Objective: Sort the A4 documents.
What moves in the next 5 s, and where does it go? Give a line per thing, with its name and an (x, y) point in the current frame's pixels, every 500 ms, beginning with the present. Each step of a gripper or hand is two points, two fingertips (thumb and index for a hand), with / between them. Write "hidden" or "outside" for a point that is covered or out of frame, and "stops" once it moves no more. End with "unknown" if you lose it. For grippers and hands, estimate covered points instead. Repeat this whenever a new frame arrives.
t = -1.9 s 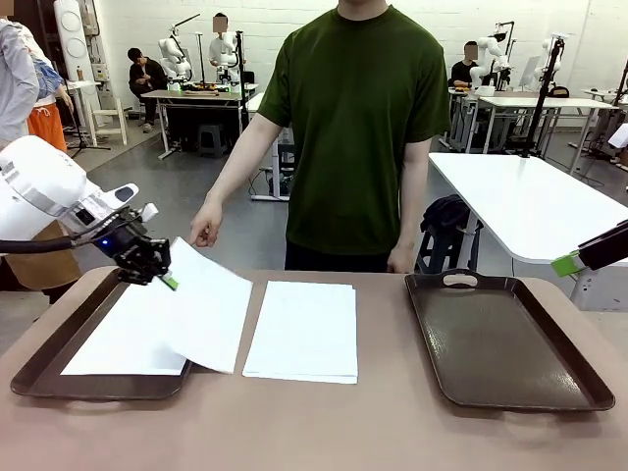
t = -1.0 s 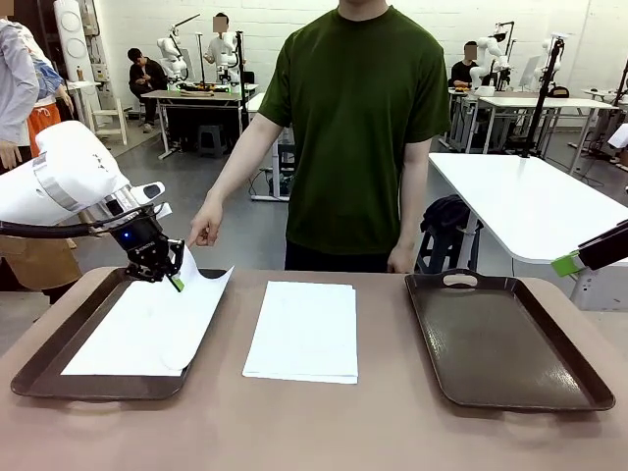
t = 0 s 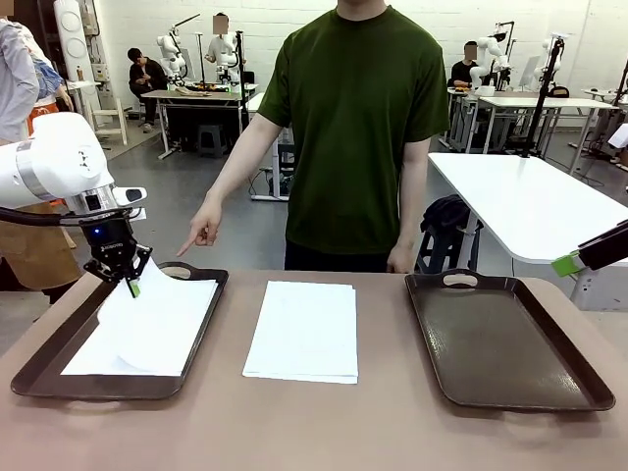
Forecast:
white A4 sheet: (155, 317) (153, 317) (148, 321) (146, 327) stops
hand on the left: (210, 244)/(178, 255) (209, 244)/(177, 255) (221, 245)/(194, 254) (285, 252)/(279, 255) (276, 260)/(269, 261) (280, 262)/(274, 264) stops
robot's left gripper: (134, 295)/(134, 296) (141, 292)/(125, 296) (143, 283)/(106, 289) (140, 281)/(98, 288) (142, 281)/(100, 289) (141, 281)/(99, 289) (141, 281)/(99, 289) (141, 281)/(99, 289) (140, 265)/(100, 271) (107, 250)/(88, 257) (130, 245)/(115, 242)

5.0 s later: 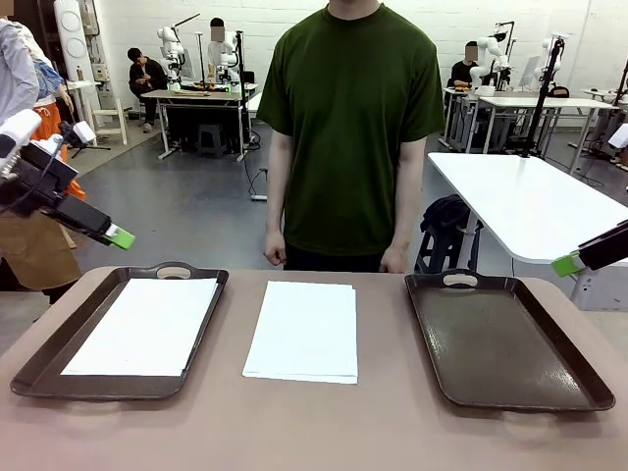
white A4 sheet: (305, 328) (305, 328) (305, 328) (300, 322) (287, 285) (296, 231) (303, 212) (311, 208) (323, 216) (325, 226) (323, 225)
hand on the left: (284, 262)/(277, 264) (277, 254)/(271, 258) (273, 251)/(268, 254) (282, 283)/(265, 281) (270, 249)/(260, 252) (273, 216)/(264, 221) (281, 205)/(271, 210) (270, 212)/(256, 218) (215, 242)/(187, 251) (199, 247)/(166, 263) (202, 246)/(168, 261)
hand on the right: (382, 270)/(390, 275) (372, 261)/(379, 267) (359, 248)/(366, 258) (335, 268)/(351, 287) (342, 245)/(356, 261) (339, 221)/(347, 231) (347, 211)/(341, 219) (353, 210)/(344, 217) (355, 216)/(359, 223) (355, 220)/(366, 225) (356, 218)/(370, 224)
robot's left gripper: (130, 245)/(115, 242) (159, 259)/(144, 256) stops

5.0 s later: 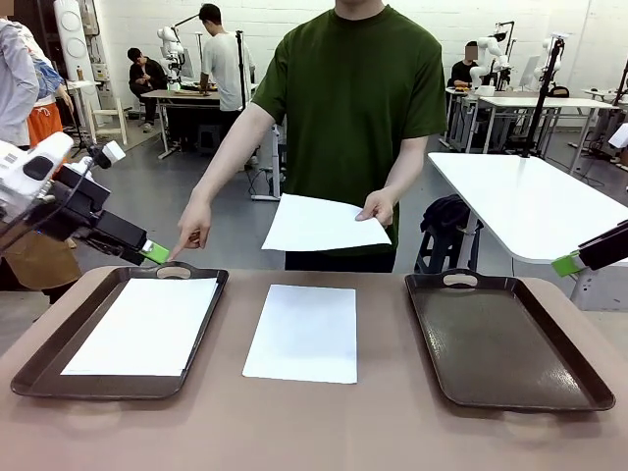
white A4 sheet: (323, 225) (322, 225) (322, 235) (321, 240) (320, 238) (319, 236) (320, 236) (318, 237) (315, 237) (313, 237) (310, 254)
hand on the right: (356, 218)/(370, 224) (355, 218)/(369, 224) (354, 224)/(368, 229) (352, 228)/(366, 232) (351, 228)/(365, 232) (349, 227)/(364, 231) (349, 227)/(364, 231) (347, 228)/(362, 232) (346, 228)/(361, 232) (346, 228)/(361, 232) (356, 232)/(361, 245)
robot's left gripper: (164, 259)/(145, 260) (226, 284)/(196, 302) (255, 264)/(226, 291) (256, 248)/(231, 281) (268, 225)/(250, 262) (295, 224)/(284, 264) (300, 228)/(289, 264) (297, 228)/(290, 255) (298, 230)/(295, 241) (292, 234)/(291, 238) (289, 235)/(289, 235)

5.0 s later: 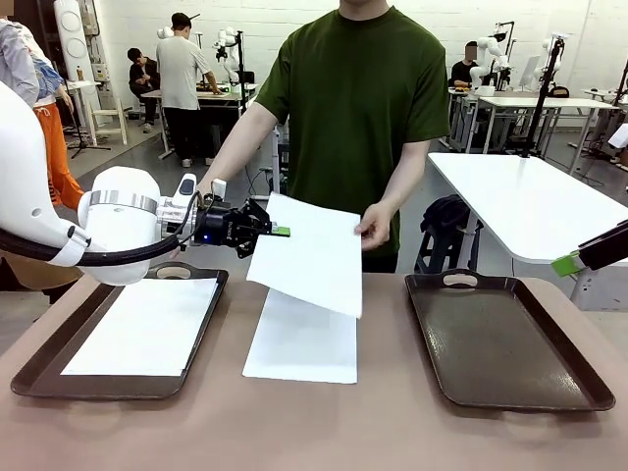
white A4 sheet: (310, 254) (284, 263) (290, 264) (279, 257) (246, 243) (187, 250) (168, 275) (153, 311) (138, 325) (134, 323) (133, 322)
hand on the right: (356, 232)/(361, 245) (361, 260)/(372, 266) (389, 270)/(396, 275) (390, 270)/(397, 275) (389, 270)/(396, 275) stops
robot's left gripper: (289, 235)/(289, 235) (289, 234)/(289, 235) (289, 234)/(289, 235) (288, 234)/(288, 235) (233, 210)/(233, 211) (189, 218)/(189, 218) (161, 243)/(161, 243) (158, 286)/(158, 287) (132, 304)/(131, 304) (131, 301)/(131, 301) (124, 300)/(123, 300)

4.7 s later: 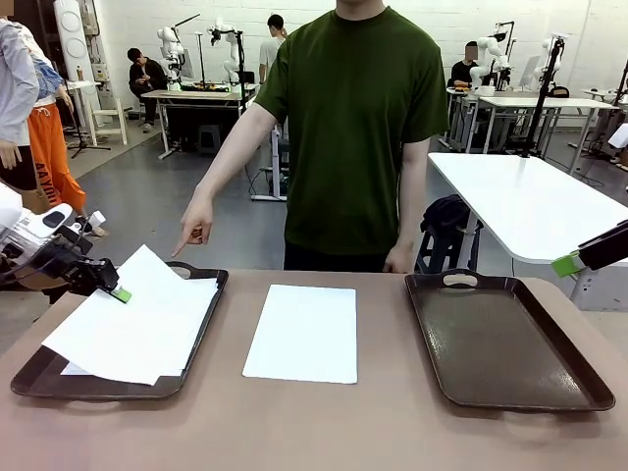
robot's left gripper: (127, 299)/(126, 299) (125, 302)/(119, 305) (128, 297)/(113, 306) (122, 292)/(99, 301) (118, 282)/(94, 290) (120, 282)/(95, 291) (120, 282)/(95, 291) (133, 264)/(111, 271) (159, 161)/(153, 171) (150, 172)/(157, 170) (184, 201)/(182, 191)

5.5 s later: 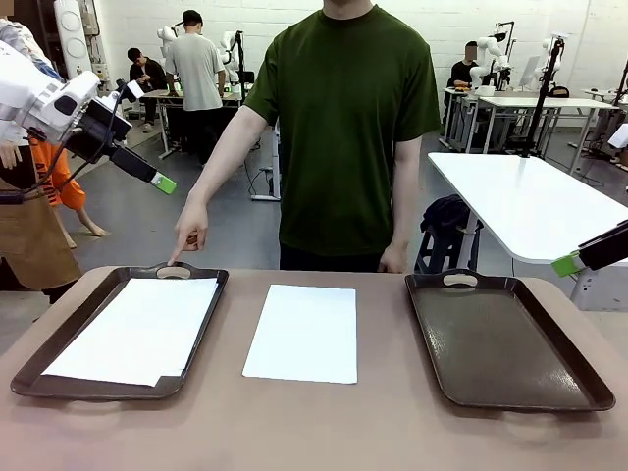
white A4 sheet: (306, 334) (306, 334) (306, 334) (307, 330) (302, 284) (297, 219) (305, 214) (310, 216) (307, 221) stops
hand on the left: (200, 248)/(169, 264) (206, 246)/(176, 261) (241, 261)/(213, 273) (283, 291)/(262, 294) (282, 260)/(269, 263) (278, 213)/(266, 221) (277, 207)/(266, 214) (246, 223)/(227, 230) (191, 246)/(160, 259) (182, 247)/(153, 264) (188, 246)/(159, 261)
hand on the right: (380, 270)/(388, 275) (372, 268)/(381, 273) (350, 270)/(365, 281) (326, 272)/(350, 296) (324, 247)/(338, 267) (335, 217)/(331, 225) (344, 213)/(332, 221) (343, 216)/(340, 224) (340, 221)/(347, 227) (340, 220)/(351, 225) (342, 217)/(354, 222)

